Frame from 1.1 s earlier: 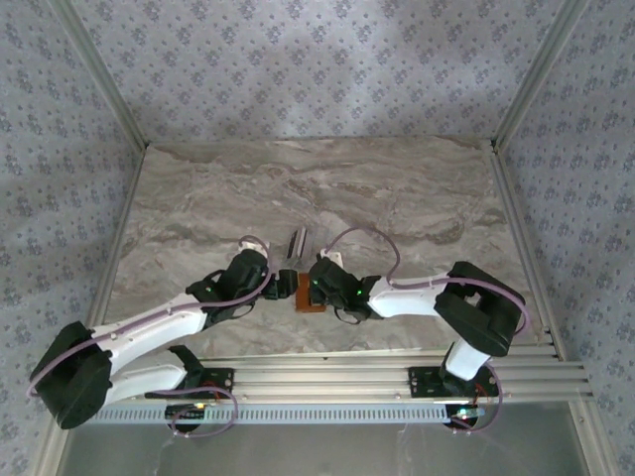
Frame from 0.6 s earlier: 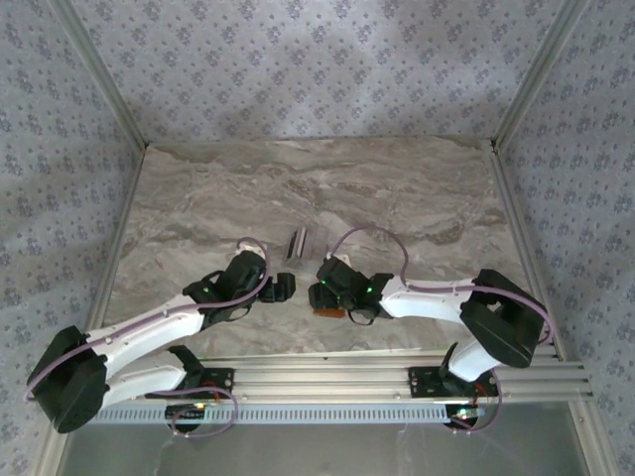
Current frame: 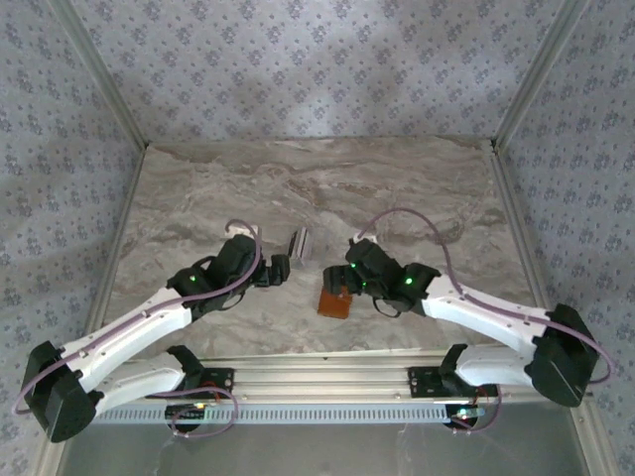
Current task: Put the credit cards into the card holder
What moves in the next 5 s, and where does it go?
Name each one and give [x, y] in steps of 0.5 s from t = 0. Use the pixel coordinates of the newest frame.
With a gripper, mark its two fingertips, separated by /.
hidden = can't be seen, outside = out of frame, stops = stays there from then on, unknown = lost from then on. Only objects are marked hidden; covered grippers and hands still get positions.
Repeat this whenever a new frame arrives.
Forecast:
robot's left gripper: [247, 261]/[282, 261] [199, 226]/[238, 221] [174, 232]/[210, 225] [169, 234]/[204, 228] [165, 230]/[200, 223] [168, 232]/[202, 224] [172, 230]/[206, 224] stops
robot's right gripper: [331, 276]/[365, 272] [400, 221]/[439, 228] [422, 230]/[461, 237] [444, 246]/[480, 258] [433, 232]/[467, 238] [424, 224]/[458, 226] stops

